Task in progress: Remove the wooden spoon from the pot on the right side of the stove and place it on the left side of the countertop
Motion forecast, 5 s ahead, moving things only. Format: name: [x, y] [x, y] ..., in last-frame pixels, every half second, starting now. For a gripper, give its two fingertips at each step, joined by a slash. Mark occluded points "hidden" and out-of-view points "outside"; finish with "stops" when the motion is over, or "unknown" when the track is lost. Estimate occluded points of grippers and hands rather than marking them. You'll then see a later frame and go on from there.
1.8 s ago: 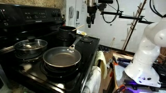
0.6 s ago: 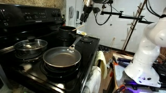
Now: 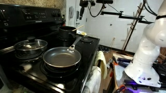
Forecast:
gripper: [81, 17]/[80, 20] [82, 20]/[81, 22] [82, 23]/[81, 25] [79, 23]/[80, 26] [81, 21]/[82, 23] [81, 22]/[82, 23] [81, 24]/[82, 26] [81, 25]/[82, 26] [81, 22]/[82, 24] [82, 26]/[83, 27] [83, 27]/[84, 28]

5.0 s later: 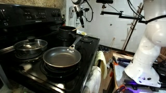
wooden slotted spoon: [72, 31] [72, 29] [72, 26] [72, 19] [68, 16] [70, 21] [70, 25] [70, 29] [67, 35] [64, 39] [61, 44]
gripper: [83, 27]/[84, 28] [83, 27]/[83, 27] [84, 23]/[84, 24] [86, 17]/[86, 17] [83, 16]/[84, 16] [85, 21]/[87, 21] [87, 23]/[89, 23] [86, 24]/[88, 24] [80, 28]/[83, 28] [74, 28]/[77, 29] [74, 28]/[77, 29]

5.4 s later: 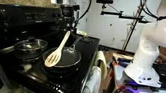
wooden slotted spoon: [57, 52] [52, 75] [48, 81] [44, 87] hidden hidden hidden hidden hidden hidden hidden
gripper: [67, 34]/[71, 34] [60, 46]/[65, 46] [55, 57]/[60, 57] [54, 59]/[60, 58] [37, 79]/[45, 77] outside outside outside outside outside outside

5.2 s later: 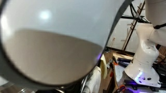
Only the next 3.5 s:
gripper: outside outside outside outside outside [73, 60]/[87, 62] [73, 50]/[83, 54] [71, 44]/[78, 50]

